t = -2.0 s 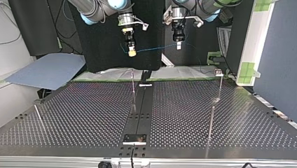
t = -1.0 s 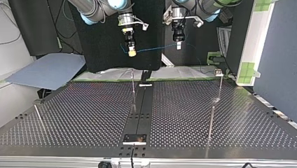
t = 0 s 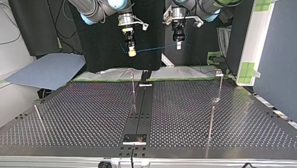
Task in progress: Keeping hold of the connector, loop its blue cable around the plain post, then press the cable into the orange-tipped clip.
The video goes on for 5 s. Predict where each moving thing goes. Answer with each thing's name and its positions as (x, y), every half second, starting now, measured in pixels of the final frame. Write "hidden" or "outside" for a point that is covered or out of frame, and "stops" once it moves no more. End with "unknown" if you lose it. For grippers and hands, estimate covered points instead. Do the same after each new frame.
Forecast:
blue cable: (175, 45) (175, 45) (175, 45) (175, 45) (175, 45) (176, 44) (177, 42) (177, 40) (175, 45) (176, 53) (177, 61)
robot's left gripper: (179, 49) (179, 49) (179, 49) (179, 49) (179, 49) (179, 49) (180, 46) (181, 44) (178, 49) (183, 58) (190, 66)
robot's right gripper: (133, 53) (133, 53) (133, 53) (133, 53) (133, 53) (133, 53) (132, 52) (132, 47) (133, 48) (133, 58) (128, 69)

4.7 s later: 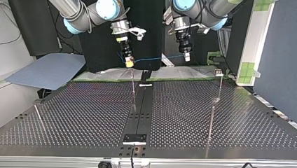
blue cable: (176, 56) (177, 65) (179, 73) (182, 84) (186, 94) (189, 104) (196, 112) (200, 117) (202, 118) stops
robot's left gripper: (187, 60) (192, 68) (204, 77) (213, 87) (222, 98) (234, 112) (242, 125) (237, 125) (233, 126) (227, 122) (225, 123)
robot's right gripper: (131, 63) (127, 72) (128, 79) (127, 88) (126, 99) (127, 105) (132, 106) (133, 106) (135, 105) (142, 98) (148, 90)

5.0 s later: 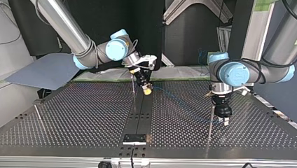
blue cable: (204, 118) (203, 118) (199, 115) (197, 114) (195, 115) (192, 116) (191, 116) (190, 118) (189, 119) (189, 119) (187, 116)
robot's left gripper: (225, 123) (227, 121) (218, 117) stops
robot's right gripper: (148, 90) (151, 81) (152, 73) (149, 65) (145, 60) (140, 54) (137, 49) (136, 51) (133, 54) (129, 56) (124, 49)

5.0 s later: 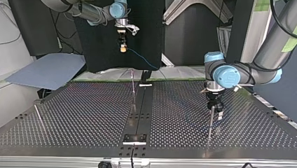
robot's left gripper: (217, 116) (217, 116) (216, 116) (214, 116) (207, 112) (203, 102) (209, 83) (224, 87) (228, 97) (221, 102) (227, 108)
robot's right gripper: (124, 49) (118, 44) (112, 55) (116, 56) stops

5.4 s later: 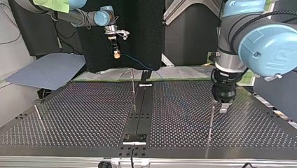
robot's left gripper: (222, 105) (219, 92) (223, 87) (222, 86) (208, 92) (192, 99) (185, 106) (186, 114) (188, 120) (187, 119) (185, 116)

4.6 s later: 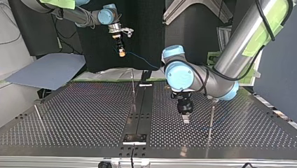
robot's left gripper: (188, 118) (186, 116) (184, 115) (187, 115) (186, 108) (184, 103) (179, 96) (174, 90) (172, 83) (170, 75) (166, 74)

